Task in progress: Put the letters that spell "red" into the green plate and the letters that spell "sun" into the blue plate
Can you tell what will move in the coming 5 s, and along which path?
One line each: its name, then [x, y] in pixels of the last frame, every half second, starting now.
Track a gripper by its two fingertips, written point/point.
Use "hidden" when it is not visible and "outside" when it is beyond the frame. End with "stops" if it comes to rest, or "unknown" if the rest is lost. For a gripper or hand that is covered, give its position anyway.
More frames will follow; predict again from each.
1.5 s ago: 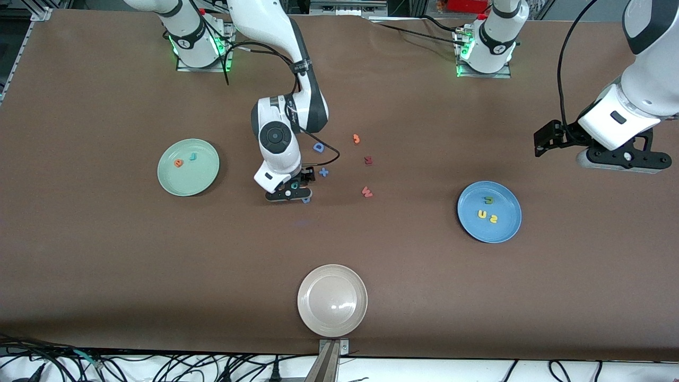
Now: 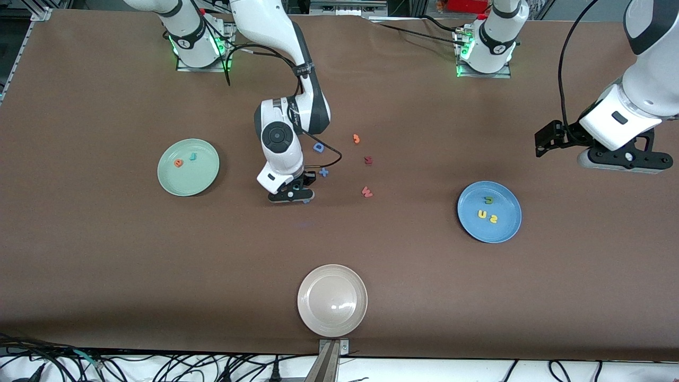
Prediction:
robot's left gripper: [538, 153]/[581, 157] [538, 153]/[581, 157] [542, 153]/[584, 157] [542, 153]/[585, 157] [549, 155]/[594, 158] [549, 155]/[593, 158] [553, 156]/[597, 159] [550, 156]/[593, 158] [551, 156]/[594, 158] [549, 154]/[592, 157] [565, 152]/[608, 154]
robot's right gripper: [292, 188]/[300, 187] [270, 188]/[278, 188] [226, 167]/[235, 168] [192, 163]/[201, 163] [202, 166]/[210, 166] [195, 169]/[203, 169] [190, 169]/[213, 170] [183, 166]/[209, 168] [179, 161]/[207, 166] [166, 159]/[194, 164] [151, 157]/[179, 160]

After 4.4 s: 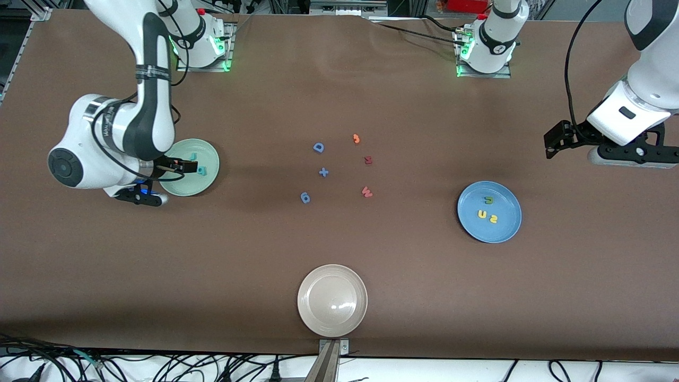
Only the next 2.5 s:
robot's left gripper: [549, 155]/[592, 157] [561, 153]/[605, 155] [564, 144]/[607, 147] [561, 139]/[604, 143] stops
robot's right gripper: [167, 159]/[195, 164] [152, 157]/[181, 161] [133, 153]/[163, 155] [104, 153]/[138, 153] [80, 146]/[117, 146] [69, 145]/[108, 146]

